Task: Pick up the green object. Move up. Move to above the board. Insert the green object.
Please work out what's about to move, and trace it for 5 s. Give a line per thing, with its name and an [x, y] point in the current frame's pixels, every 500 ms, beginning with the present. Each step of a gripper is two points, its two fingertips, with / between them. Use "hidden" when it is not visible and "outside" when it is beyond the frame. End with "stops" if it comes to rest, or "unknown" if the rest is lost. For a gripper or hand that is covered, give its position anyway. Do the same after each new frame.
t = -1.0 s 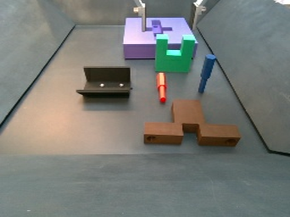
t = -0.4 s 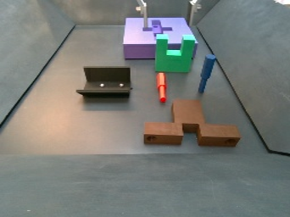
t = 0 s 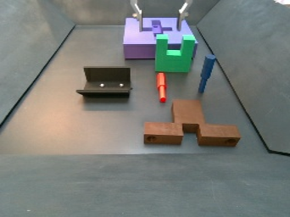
green U-shaped block: [174, 53] [174, 53] [174, 53] [174, 53] [174, 52] [173, 51] [174, 41] [178, 18] [181, 0] hidden hidden
gripper: [141, 30]/[175, 30] [140, 32]/[172, 32] [142, 40]/[172, 39] [144, 45]/[173, 44] [152, 46]/[165, 45] [151, 43]/[164, 42] [153, 42]/[166, 42] [153, 25]/[167, 25] outside outside outside

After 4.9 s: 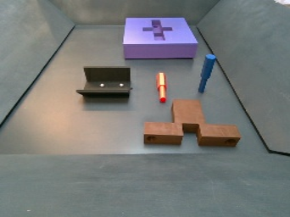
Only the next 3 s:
green U-shaped block: hidden hidden [155, 6] [159, 14] [159, 14] [159, 17] [158, 27]
gripper: outside outside outside [142, 5]/[154, 5] [141, 5]/[152, 5] [142, 8]/[153, 8] [141, 20]/[152, 20]

